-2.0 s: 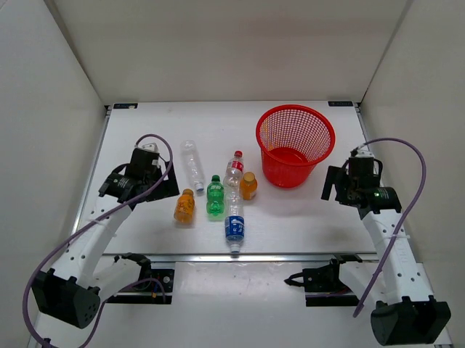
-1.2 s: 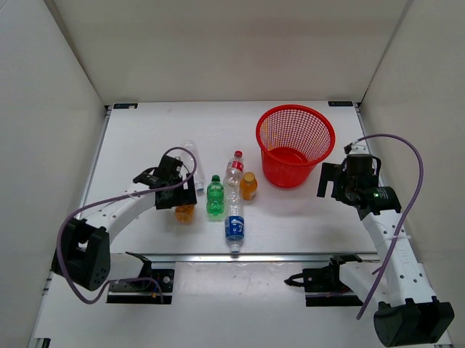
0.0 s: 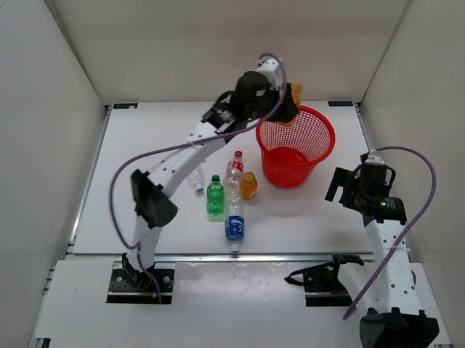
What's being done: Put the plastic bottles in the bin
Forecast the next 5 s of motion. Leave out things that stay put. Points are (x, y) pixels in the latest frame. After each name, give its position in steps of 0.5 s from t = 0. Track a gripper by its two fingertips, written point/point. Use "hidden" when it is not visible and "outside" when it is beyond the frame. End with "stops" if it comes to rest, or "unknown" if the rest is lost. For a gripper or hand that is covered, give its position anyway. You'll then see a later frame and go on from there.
orange juice bottle: (291, 104) (289, 156) (290, 153) (288, 153) (289, 152) (291, 151) (291, 151) (289, 150) stops
orange juice bottle: (248, 186) (248, 186) (248, 186) (248, 186) (248, 186) (247, 181) (241, 167) (304, 133) (286, 160) (282, 164) (282, 164)
left gripper: (296, 111)/(280, 118) (291, 135)/(264, 133) (202, 184)/(175, 185) (182, 197)/(155, 202) (174, 202)/(147, 208) (175, 201)/(148, 208) (177, 200)/(150, 207) (180, 199)/(153, 205) (190, 178)/(165, 185) (199, 159)/(170, 169) (201, 156)/(178, 165)
right gripper: (328, 199)/(354, 208) (324, 206)/(349, 211) (276, 231)/(299, 220) (252, 206)/(275, 199) (242, 194)/(262, 189) (242, 188)/(258, 185) (243, 179)/(258, 176) (296, 141)/(314, 144) (298, 140)/(325, 144) (345, 164)/(369, 174) (347, 183)/(368, 195)

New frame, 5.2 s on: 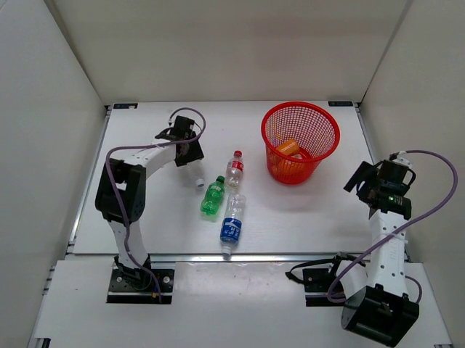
clear unlabelled bottle: (194, 162) (256, 96) (293, 104) (296, 136) (294, 135) stops
blue-label water bottle: (231, 225) (231, 225) (231, 225) (231, 225) (231, 225) (238, 225) (248, 220) (261, 170) (305, 132) (308, 145) (310, 143)
left gripper: (201, 156)/(181, 163) (263, 104)/(244, 111) (297, 111)/(278, 115) (275, 137)/(249, 137) (197, 180)/(171, 188) (173, 198)/(147, 207) (171, 204)/(145, 212) (177, 201)/(151, 208) (187, 197)/(159, 202) (202, 193)/(173, 196) (220, 191)/(190, 189)
right gripper: (347, 190)/(367, 202) (338, 196)/(358, 209) (333, 199)/(355, 210) (318, 202)/(341, 211) (258, 221)/(282, 218) (240, 224)/(262, 220) (239, 217)/(258, 216) (252, 173)/(271, 173) (293, 130)/(314, 133) (302, 134)/(328, 138) (343, 151)/(366, 163)

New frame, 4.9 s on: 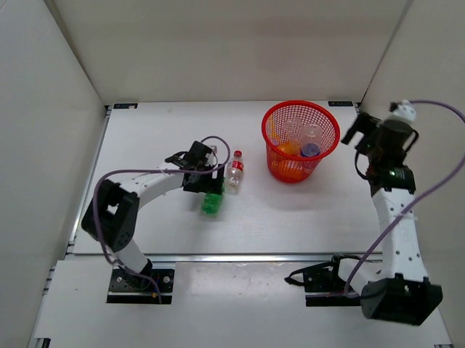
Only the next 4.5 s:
green soda bottle: (214, 196) (209, 187) (258, 136) (287, 126) (289, 147) (290, 147) stops
red-label cola bottle: (234, 172) (234, 172) (234, 172) (234, 172) (234, 172) (235, 171) (234, 163) (257, 108) (278, 120) (281, 135)
left gripper: (220, 191)/(189, 189) (217, 189)/(195, 187) (266, 145)/(246, 145) (287, 128)/(260, 128) (217, 148)/(187, 152) (172, 204)/(146, 213) (169, 208)/(143, 216) (171, 203)/(145, 211) (173, 199)/(147, 207) (174, 198)/(148, 206)
right gripper: (344, 142)/(367, 154) (339, 182)/(360, 195) (336, 189)/(358, 202) (327, 190)/(350, 201) (280, 164)/(308, 165) (217, 167)/(243, 160) (218, 170)/(241, 164) (248, 123)/(266, 123) (266, 120)/(291, 121) (330, 140)/(355, 149)

